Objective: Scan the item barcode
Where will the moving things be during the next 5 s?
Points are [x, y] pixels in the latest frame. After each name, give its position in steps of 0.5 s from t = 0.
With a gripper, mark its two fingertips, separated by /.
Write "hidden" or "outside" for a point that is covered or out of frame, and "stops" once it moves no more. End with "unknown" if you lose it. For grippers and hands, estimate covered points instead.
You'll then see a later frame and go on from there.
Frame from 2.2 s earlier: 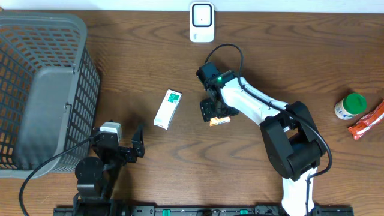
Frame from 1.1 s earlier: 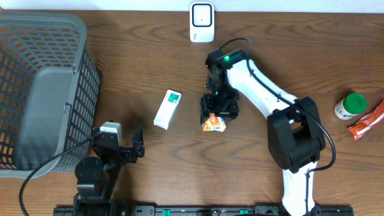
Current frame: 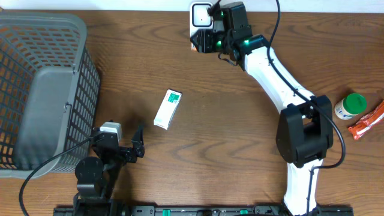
small orange packet: [197, 43] [200, 16] [198, 9] hidden hidden hidden [333, 103] stops
white jar with green lid: [350, 106] [350, 106] [350, 106] [350, 106] hidden hidden hidden [365, 120] stops
red snack bar: [369, 120] [369, 120] [369, 120] [369, 120] hidden hidden hidden [377, 122] stops
robot's right gripper: [192, 36]/[205, 36] [194, 13]/[206, 11] [191, 9]/[203, 6] [211, 30]/[224, 26] [311, 47]/[327, 47] [327, 89]/[356, 97] [303, 37]/[334, 45] [181, 72]/[191, 68] [143, 107]/[159, 96] [163, 117]/[174, 93] [166, 91]/[187, 79]

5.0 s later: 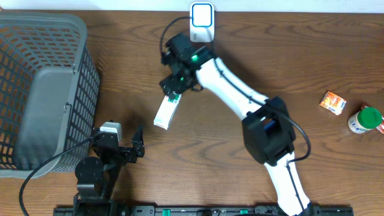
white and green box: [168, 109] [168, 109] [168, 110] [169, 113] [168, 116] [167, 117] [167, 117] [167, 117] [171, 117] [180, 106] [182, 98]
robot's right gripper: [166, 91]/[187, 79] [165, 75]/[166, 75] [163, 90]/[163, 90] [178, 101]/[178, 101] [170, 103]/[189, 85] [174, 120]/[190, 100] [171, 129]/[184, 105] [175, 130]/[180, 119] [178, 133]/[183, 125] [189, 117]/[193, 113] [189, 112]/[192, 109]

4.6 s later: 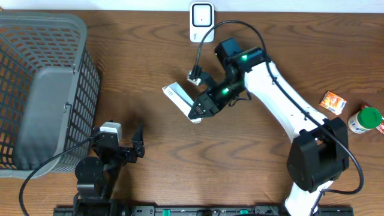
white and green box: [182, 103] [182, 97] [193, 67] [203, 37] [211, 5] hidden hidden [229, 10] [239, 9] [346, 82] [350, 85]
robot's right gripper: [190, 116]/[194, 112] [189, 109]/[192, 105] [195, 75]/[200, 70] [210, 50]/[215, 46] [226, 16]/[231, 10] [227, 5]/outside [231, 9]/[233, 3] [234, 19]/[236, 13] [285, 27]/[292, 21] [337, 77]/[347, 77] [349, 61]/[379, 73]

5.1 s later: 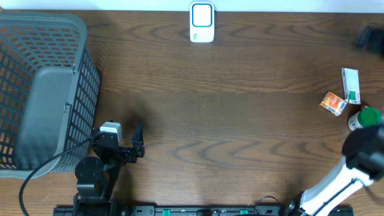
robot's right gripper: [361, 32]/outside outside [355, 204]/outside outside outside outside outside [287, 152]/[344, 140] [271, 122]/[309, 111] [266, 127]/[299, 118] [267, 126]/[300, 118]

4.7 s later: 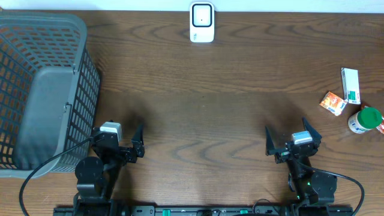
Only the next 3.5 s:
robot's left gripper: [114, 121]/[141, 125] [114, 121]/[141, 125] [114, 122]/[141, 125] [101, 112]/[131, 114] [98, 115]/[128, 116] [102, 124]/[130, 123] stops

